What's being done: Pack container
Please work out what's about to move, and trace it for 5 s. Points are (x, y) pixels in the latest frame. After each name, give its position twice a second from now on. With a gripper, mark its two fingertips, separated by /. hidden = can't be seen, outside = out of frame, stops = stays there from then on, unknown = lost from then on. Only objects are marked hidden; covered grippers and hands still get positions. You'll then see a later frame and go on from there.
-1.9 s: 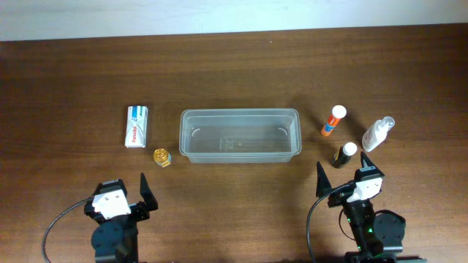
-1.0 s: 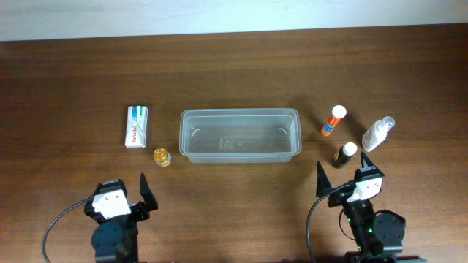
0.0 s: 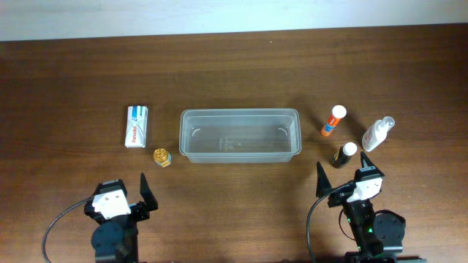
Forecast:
robot's left gripper: (103, 185)/(142, 175) (103, 185)/(142, 175) (103, 185)/(142, 175) (103, 185)/(142, 175) (103, 185)/(142, 175) (103, 185)/(142, 175) (103, 185)/(142, 175) (103, 185)/(142, 175) (103, 185)/(142, 175) (128, 177)/(166, 178) (112, 159)/(157, 163)

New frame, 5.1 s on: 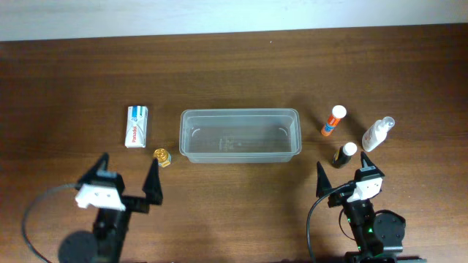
white Panadol box: (137, 126) (137, 126) (137, 126) (137, 126) (137, 126) (137, 126) (137, 126) (137, 126) (136, 126) (129, 99) (174, 95)
robot's left gripper: (106, 150)/(152, 155) (115, 104)/(155, 109) (116, 110)/(153, 113) (117, 115)/(152, 117) (116, 120)/(150, 121) (122, 125)/(153, 126) (122, 122)/(154, 124) (125, 128)/(154, 129) (133, 127)/(146, 127) (127, 95)/(141, 98) (178, 89)/(188, 99)

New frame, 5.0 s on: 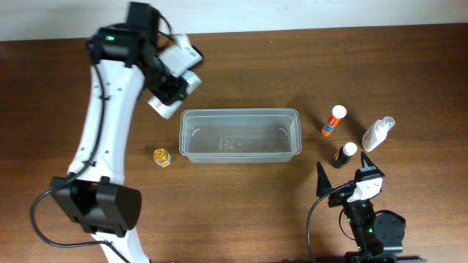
white Panadol box: (174, 95) (211, 113) (215, 123) (222, 138) (224, 145) stops
robot's left gripper: (178, 89)/(188, 99) (213, 104)/(218, 118) (218, 115)/(220, 128) (219, 124)/(220, 140) (223, 128)/(223, 138) (261, 128)/(261, 128) (271, 132)/(271, 132) (264, 132)/(264, 132) (263, 137)/(263, 137) (257, 146)/(257, 146) (253, 145)/(253, 145)

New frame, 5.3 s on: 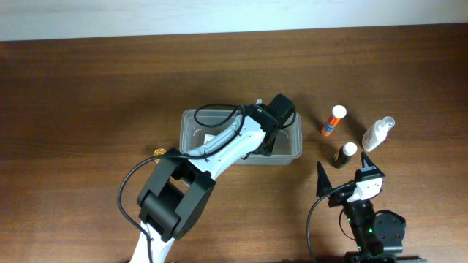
white Panadol box: (226, 145) (219, 143) (211, 141) (207, 140) stops
clear plastic container: (241, 137) (235, 134) (228, 132) (225, 131) stops
robot's left gripper: (250, 144)/(250, 144) (246, 142)/(246, 142) (232, 138)/(232, 138) (228, 136)/(228, 136) (240, 137)/(240, 137) (240, 138)/(240, 138) (238, 138)/(238, 138) (232, 138)/(232, 138) stops

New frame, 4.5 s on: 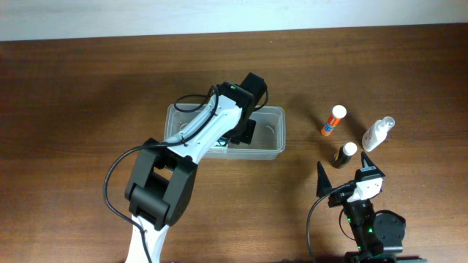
small gold-lidded jar: hidden hidden hidden hidden (160, 159) (160, 159) (160, 159) (160, 159) (160, 159) (162, 166) (163, 168)
robot's left gripper: (233, 139)/(233, 139) (230, 138)/(230, 138) (221, 141)/(221, 141) (226, 108)/(226, 108) (150, 100)/(150, 100) (146, 131)/(146, 131) (166, 141)/(166, 141) (159, 144)/(159, 144) (147, 145)/(160, 143) (155, 160)/(168, 156) (153, 165)/(169, 161)

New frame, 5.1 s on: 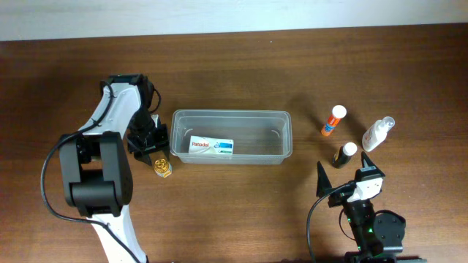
small gold-lidded jar: (163, 168) (163, 168) (162, 168) (162, 168) (160, 162) (155, 146) (151, 130) (169, 114) (213, 113) (224, 116) (227, 124)
robot's left gripper: (153, 165)/(169, 161) (154, 174)/(172, 169) (155, 174)/(172, 169) (155, 179)/(172, 174) (156, 176)/(172, 171) (154, 171)/(168, 167) (143, 150)/(158, 145) (166, 114)/(182, 111) (217, 110)/(233, 110) (222, 114)/(237, 113) (223, 123)/(238, 124)

